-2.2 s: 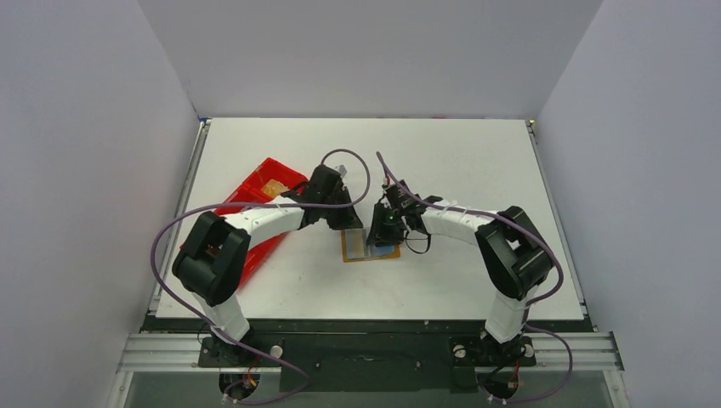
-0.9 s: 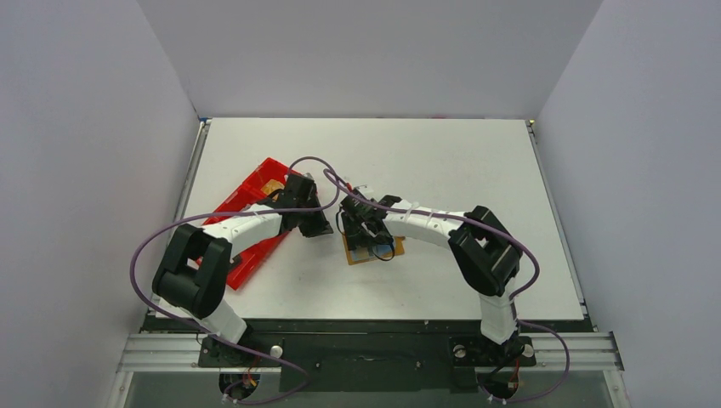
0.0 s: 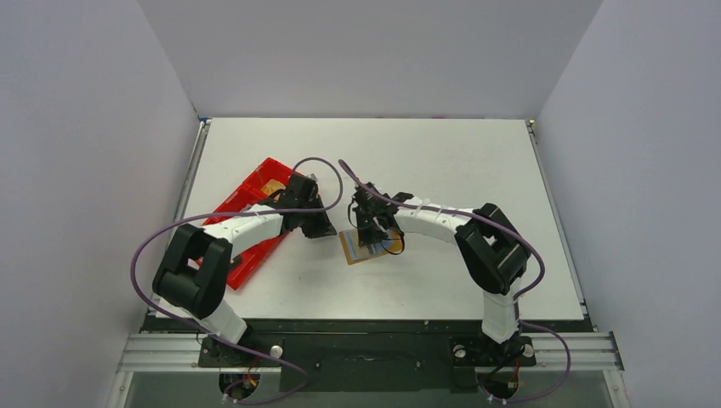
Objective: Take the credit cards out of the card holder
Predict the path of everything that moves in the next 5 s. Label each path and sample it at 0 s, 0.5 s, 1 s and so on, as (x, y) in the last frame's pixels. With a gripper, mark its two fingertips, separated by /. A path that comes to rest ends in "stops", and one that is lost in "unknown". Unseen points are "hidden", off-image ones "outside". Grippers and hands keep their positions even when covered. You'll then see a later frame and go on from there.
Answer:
gold credit card: (359, 245) (360, 243) (360, 242) (363, 240) (370, 242) stops
robot's left gripper: (335, 233)/(336, 232) (342, 234)/(343, 233) (345, 238)/(346, 237) (356, 239)/(357, 239) (370, 235)/(371, 235) (376, 240)/(377, 239) (368, 234)/(369, 234) (360, 237)/(364, 236) (364, 241)/(368, 240) stops
robot's right gripper: (360, 244)/(362, 243) (359, 244)/(361, 245) (359, 239)/(360, 240) (358, 237)/(364, 241) (372, 231)/(384, 235) (391, 234)/(398, 235) (380, 239)/(384, 240) (384, 244)/(385, 245) stops

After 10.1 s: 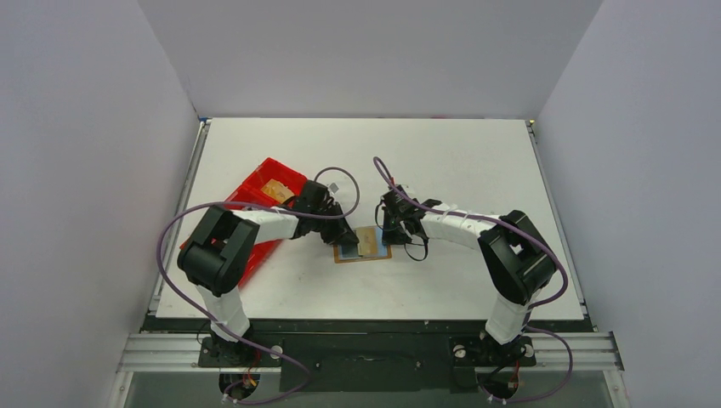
gold credit card: (366, 241) (358, 241) (353, 241) (350, 238) (350, 230) (351, 222) (349, 214) (346, 211) (342, 211) (330, 201) (301, 189)
robot's left gripper: (357, 240)/(358, 240) (350, 240)/(351, 239) (344, 236)/(345, 235) (339, 235)/(340, 234) (339, 229)/(339, 228) (341, 218)/(342, 217) (340, 215)/(341, 214) (341, 216)/(343, 211) (342, 212)/(342, 211) (330, 202)/(330, 201) (292, 187)/(293, 186)
robot's right gripper: (384, 242)/(386, 242) (384, 242)/(386, 242) (384, 241)/(386, 242) (370, 228)/(383, 230) (349, 219)/(362, 226) (349, 211)/(360, 220) (353, 210)/(354, 211) (348, 207)/(349, 208) (345, 207)/(349, 213) (358, 208)/(374, 218) (381, 205)/(402, 212)

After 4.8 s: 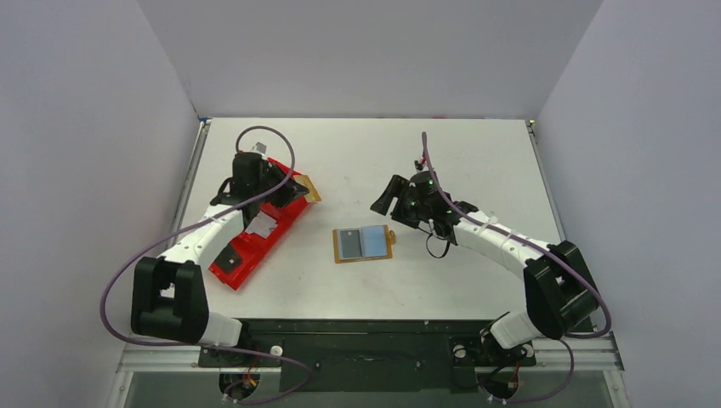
gold credit card: (306, 188) (292, 191) (282, 193) (283, 193) (282, 195) hidden hidden (282, 195) stops
robot's left gripper: (307, 190)/(308, 189) (279, 189)/(280, 188) (278, 186)/(279, 184) (275, 179)/(280, 172) (277, 181)/(282, 174) (299, 198)/(306, 193) (298, 214)/(306, 209) stops
robot's right gripper: (373, 207)/(391, 215) (386, 206)/(409, 212) (389, 211)/(413, 217) (385, 214)/(409, 218) (380, 218)/(404, 222) (372, 230)/(396, 231) (357, 238)/(381, 237) (351, 241)/(374, 239) (350, 245)/(369, 242) (342, 246)/(359, 243) (343, 248)/(357, 245)

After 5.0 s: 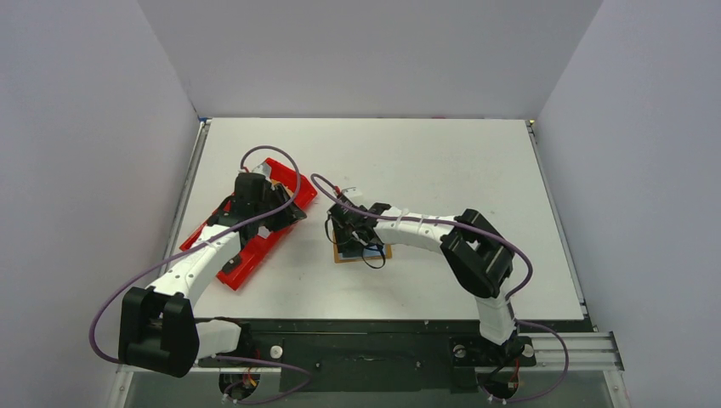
robot's left gripper: (297, 219)/(305, 215) (297, 220)/(305, 215) (305, 224)/(312, 220) (320, 235)/(328, 231) (330, 240)/(338, 236) (337, 240)/(345, 236) (342, 243)/(350, 239) (350, 243)/(351, 242) (347, 241)/(348, 241) (358, 240)/(362, 239) (368, 241)/(372, 240)
robot's right gripper: (343, 248)/(358, 245) (347, 246)/(352, 244) (350, 244)/(352, 243) (351, 243)/(353, 243) (355, 245)/(357, 245) (355, 244)/(357, 244) (353, 243)/(354, 244) (353, 243)/(355, 244) (358, 233)/(371, 235) (371, 233)/(385, 235) (383, 224)/(397, 227)

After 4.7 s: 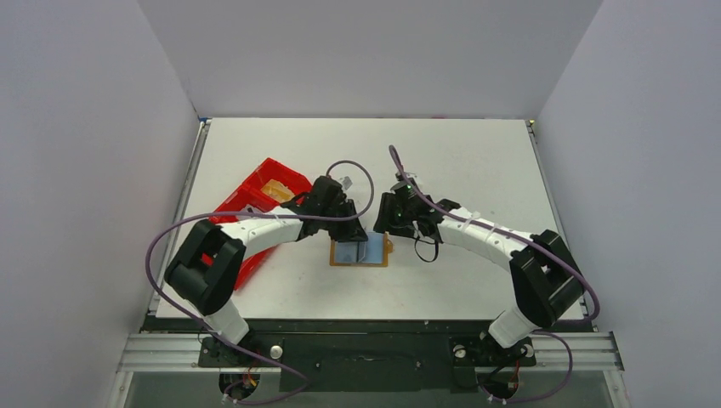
robot's left gripper: (364, 239)/(367, 238) (372, 241)/(375, 240) (373, 242)/(378, 241) (347, 230)/(352, 228) (343, 234)/(348, 232) (345, 236)/(350, 234) (348, 242)/(354, 240) (353, 245)/(358, 243) (358, 247)/(363, 245) stops
robot's right gripper: (376, 228)/(390, 230) (386, 225)/(400, 228) (387, 227)/(401, 230) (373, 235)/(385, 236) (365, 244)/(375, 245) (376, 244)/(385, 245) stops

